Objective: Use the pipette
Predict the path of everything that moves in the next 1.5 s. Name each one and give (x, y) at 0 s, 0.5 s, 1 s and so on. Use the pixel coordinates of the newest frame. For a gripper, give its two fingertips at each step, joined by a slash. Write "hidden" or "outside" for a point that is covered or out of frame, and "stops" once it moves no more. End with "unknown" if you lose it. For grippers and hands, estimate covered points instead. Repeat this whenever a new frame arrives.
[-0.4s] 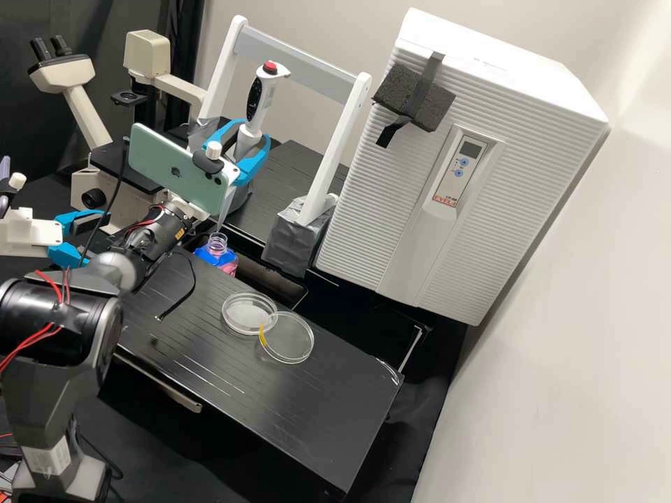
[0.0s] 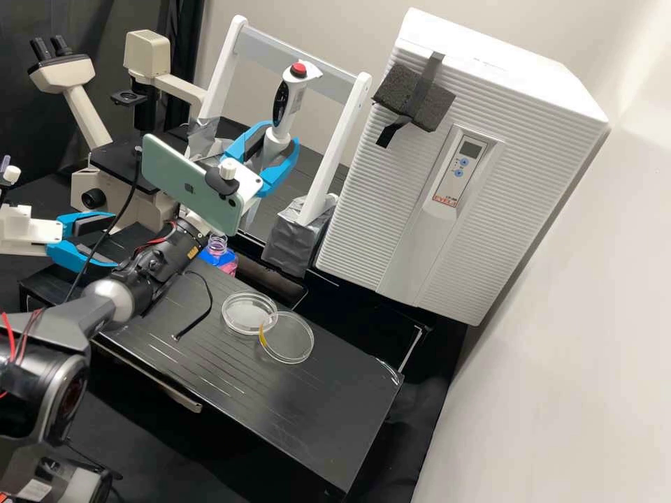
white pipette with red button: (276, 141) (285, 178) (285, 186) (279, 189)
robot's left gripper: (100, 266)/(105, 220) (84, 284)/(117, 233) stops
robot's right gripper: (293, 147)/(268, 128) (303, 183)/(277, 167) (303, 190)/(277, 173) (296, 193)/(270, 177)

